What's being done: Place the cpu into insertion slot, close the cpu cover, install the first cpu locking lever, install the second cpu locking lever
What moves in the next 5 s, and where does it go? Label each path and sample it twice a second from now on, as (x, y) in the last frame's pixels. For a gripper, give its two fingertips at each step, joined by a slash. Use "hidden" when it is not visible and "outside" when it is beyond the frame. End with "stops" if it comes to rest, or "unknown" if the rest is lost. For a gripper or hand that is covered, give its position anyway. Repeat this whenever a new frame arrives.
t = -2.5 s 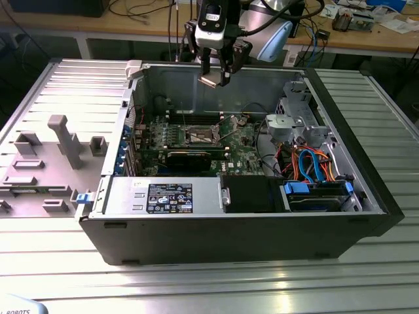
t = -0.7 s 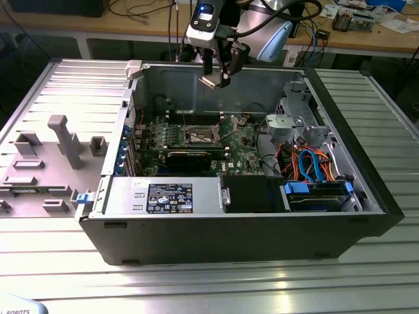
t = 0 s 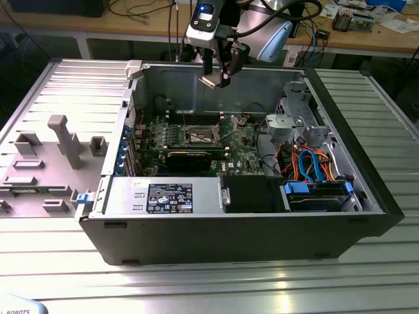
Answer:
silver square CPU: (212, 78) (213, 79) (213, 79) (213, 79) (213, 80) (213, 80) (213, 80) (213, 81) (213, 83) (213, 87) (213, 90)
gripper: (223, 86)/(208, 76) (222, 86)/(209, 76) (222, 87)/(210, 76) (222, 87)/(210, 76) (222, 87)/(210, 76) (222, 88)/(211, 76) (222, 88)/(211, 77) (222, 88)/(211, 77) (221, 91)/(211, 80) (221, 95)/(210, 83) (221, 98)/(210, 87)

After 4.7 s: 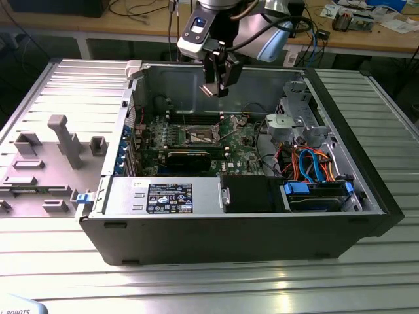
silver square CPU: (213, 88) (212, 92) (212, 95) (212, 99) (211, 99) (211, 99) (211, 101) (211, 103) (211, 105) stops
gripper: (221, 96)/(210, 85) (220, 99)/(210, 88) (219, 104)/(211, 93) (219, 107)/(211, 95) (218, 107)/(211, 95) (218, 107)/(211, 95) (218, 108)/(211, 96) (218, 110)/(212, 98) (217, 112)/(212, 99) (217, 115)/(212, 103) (217, 117)/(212, 104)

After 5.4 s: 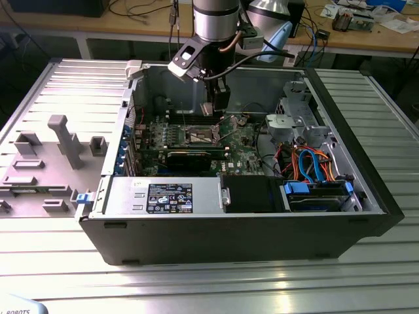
silver square CPU: (211, 108) (211, 108) (211, 109) (211, 111) (210, 114) (208, 116) (206, 117) (206, 117) (206, 119) stops
gripper: (217, 117)/(212, 104) (217, 117)/(212, 104) (216, 117)/(212, 105) (216, 119)/(213, 107) (214, 123)/(211, 110) (212, 124)/(210, 112) (209, 125)/(208, 112) (209, 125)/(208, 112) (209, 126)/(207, 114) (208, 129)/(207, 117) (208, 130)/(206, 118)

